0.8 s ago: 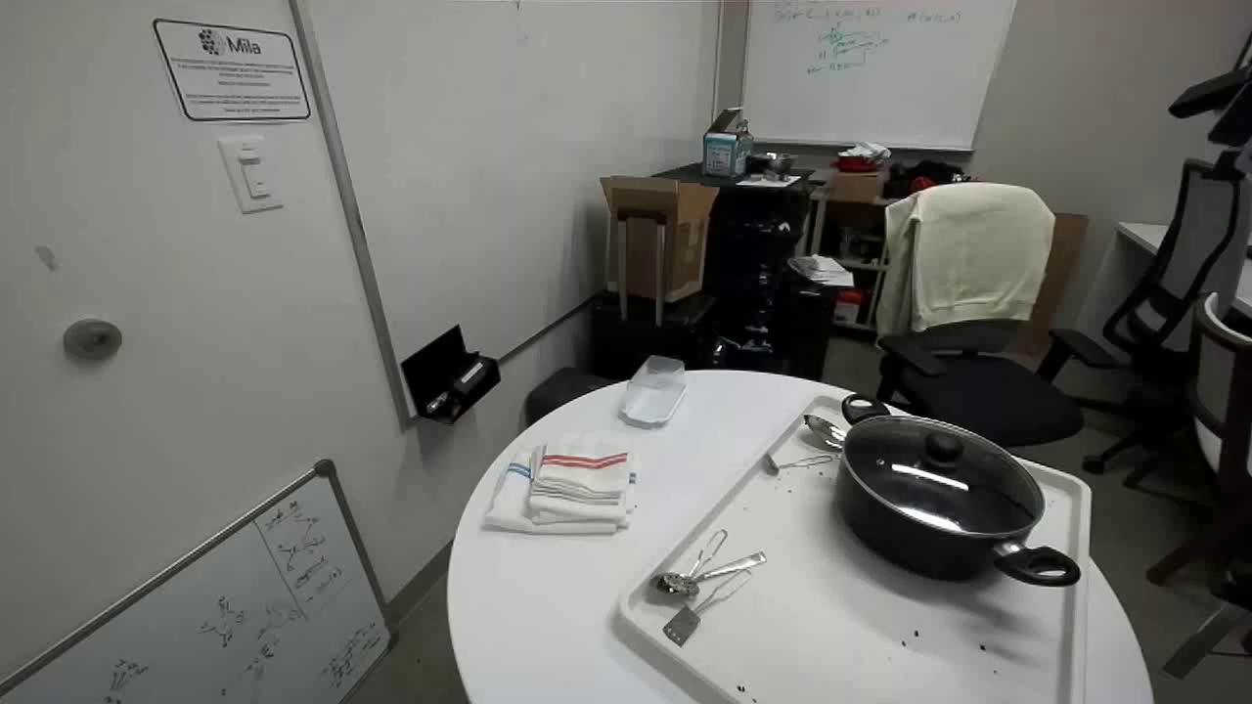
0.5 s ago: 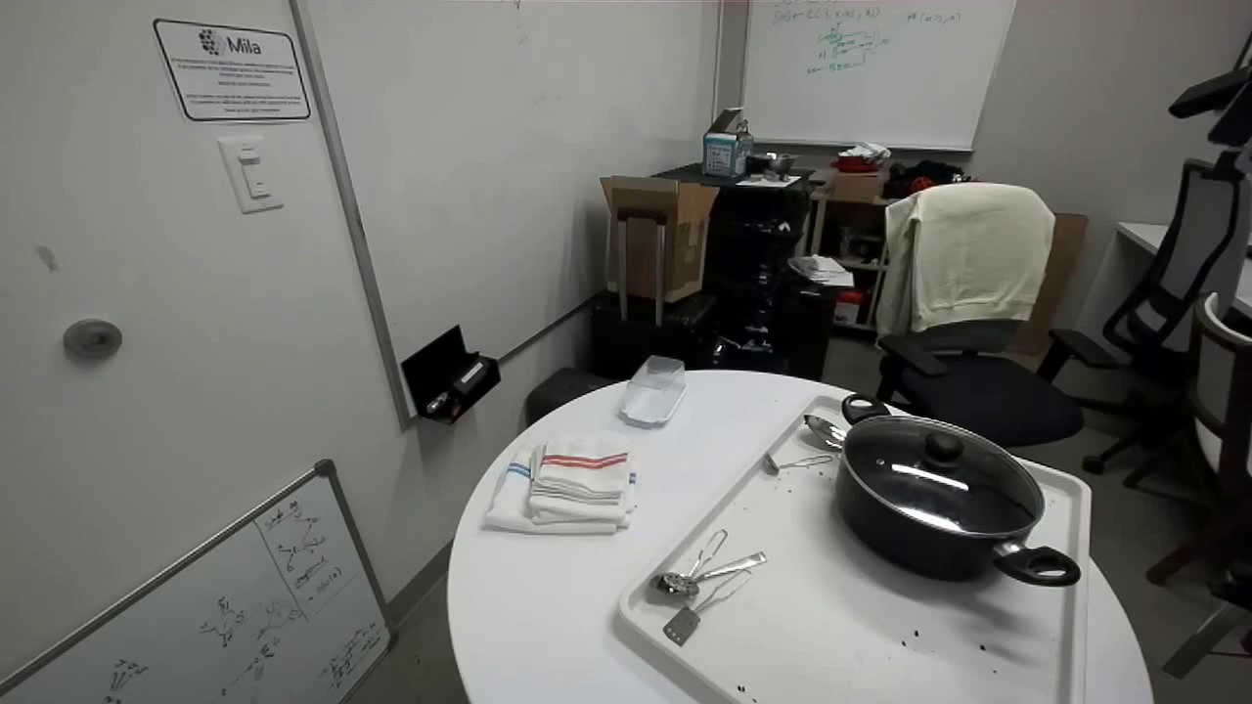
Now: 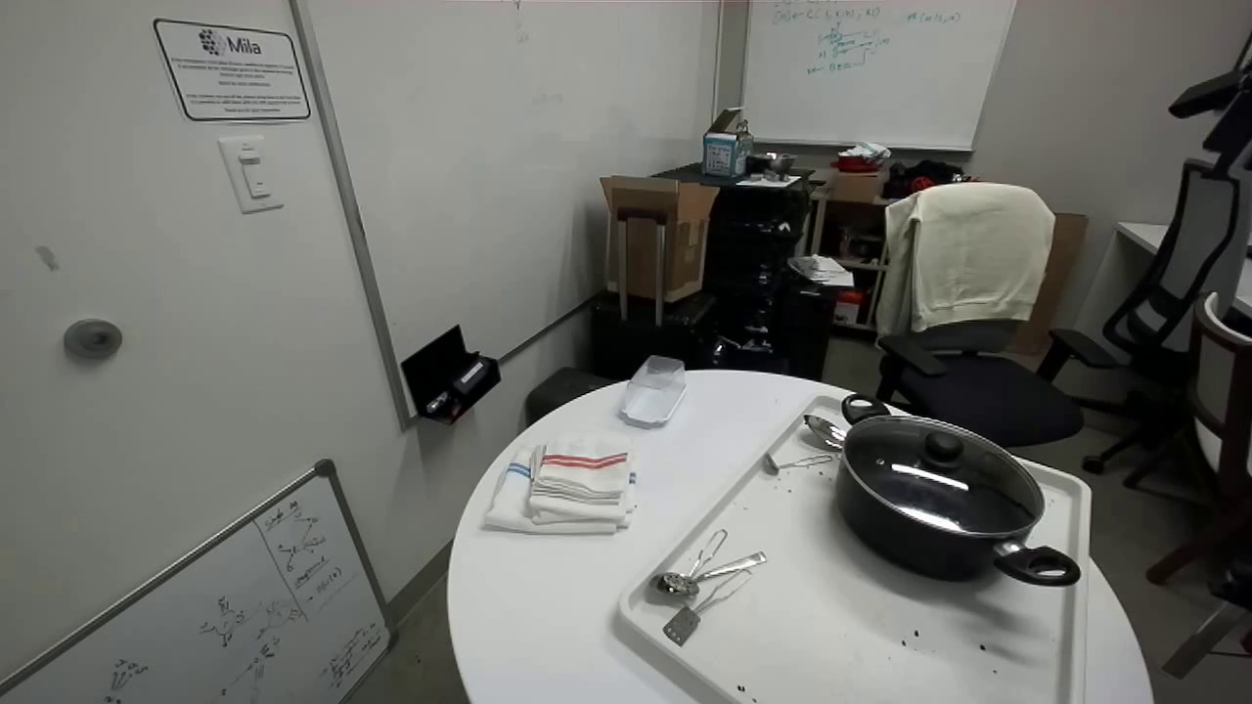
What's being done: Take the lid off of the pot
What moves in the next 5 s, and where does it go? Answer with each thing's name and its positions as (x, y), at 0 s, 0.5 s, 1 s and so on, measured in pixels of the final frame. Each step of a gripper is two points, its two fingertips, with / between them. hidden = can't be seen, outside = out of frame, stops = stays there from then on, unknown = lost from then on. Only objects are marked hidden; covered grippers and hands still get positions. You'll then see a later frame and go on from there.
gripper: (1212, 150)/(1236, 178) (1163, 209)/(1173, 235) (1095, 275)/(1088, 299) (1033, 338)/(1016, 363) (996, 383)/(974, 409) (967, 408)/(943, 434) (952, 426)/(929, 453) (946, 436)/(926, 459) (941, 441)/(929, 456) (942, 438)/(929, 452) (945, 417)/(934, 433)

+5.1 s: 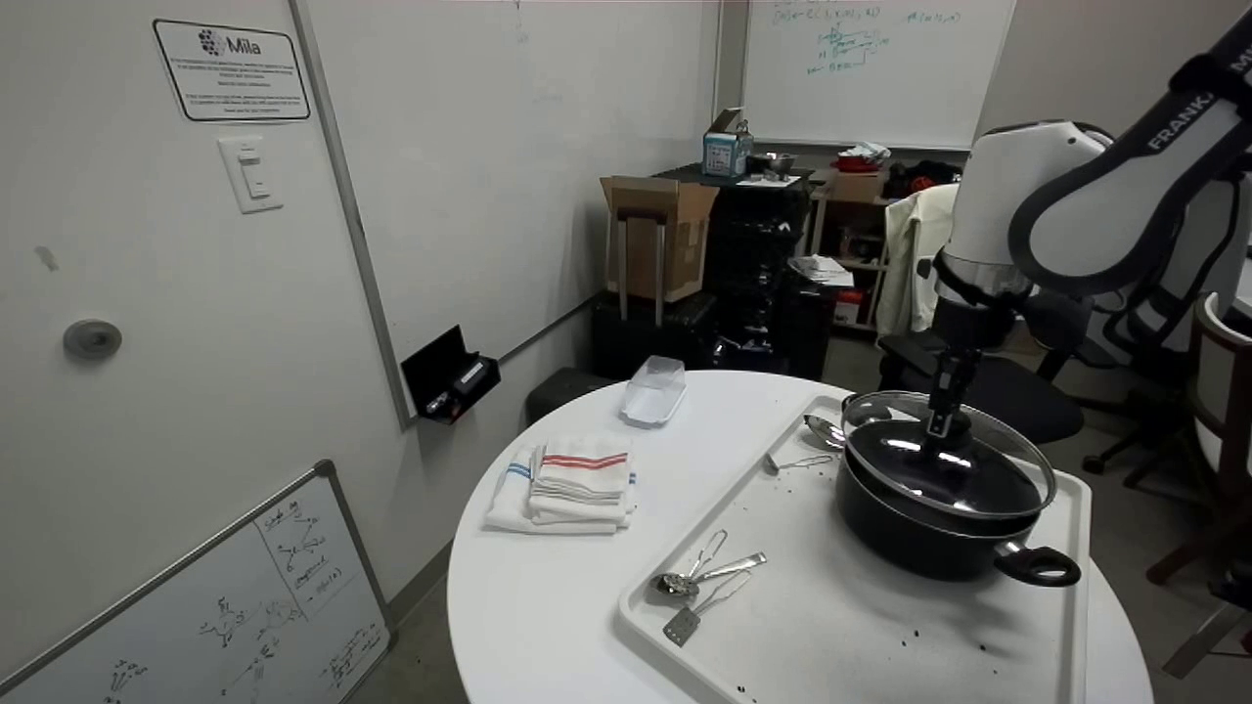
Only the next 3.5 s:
glass pot lid with black knob: (949, 452) (943, 502) (938, 553) (931, 603) (905, 638) (886, 651) (874, 649) (874, 649)
gripper: (945, 417)/(935, 432) (937, 442)/(935, 464) (919, 488)/(928, 520) (907, 544)/(921, 583) (883, 583)/(896, 623) (869, 602)/(879, 639) (860, 601)/(870, 638) (862, 583)/(885, 652)

